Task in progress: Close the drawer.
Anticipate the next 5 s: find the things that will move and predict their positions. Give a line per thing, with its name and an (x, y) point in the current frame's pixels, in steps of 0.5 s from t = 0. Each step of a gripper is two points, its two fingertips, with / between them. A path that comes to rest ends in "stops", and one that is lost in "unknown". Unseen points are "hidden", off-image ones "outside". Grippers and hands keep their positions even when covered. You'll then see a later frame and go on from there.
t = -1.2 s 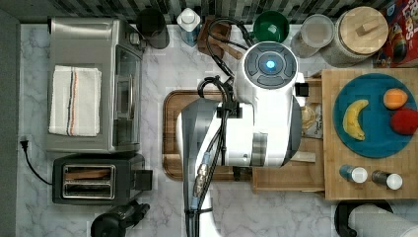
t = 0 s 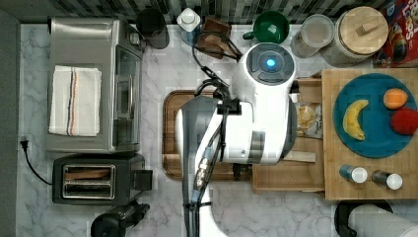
wooden drawer with black handle: (289, 135) (289, 135) (289, 135) (289, 135) (289, 135) (290, 135) (299, 135) (313, 135) (331, 135) (349, 135) (358, 135)
bag of potato chips: (296, 119) (296, 119) (296, 119) (296, 119) (296, 119) (297, 119) (306, 119) (320, 119) (329, 119) hidden hidden
pale rectangular stick: (297, 156) (297, 156) (297, 156) (297, 156) (297, 156) (298, 156) (307, 156) (321, 156) (329, 156) hidden hidden
gripper: (250, 121)/(228, 106) (231, 118)/(201, 107) (201, 115)/(189, 113) (201, 117)/(196, 116) (214, 134)/(209, 133) (225, 131)/(221, 131) (243, 126)/(238, 126) (256, 126)/(251, 127) (273, 125)/(268, 126) (300, 124)/(295, 125) (302, 124)/(297, 125)

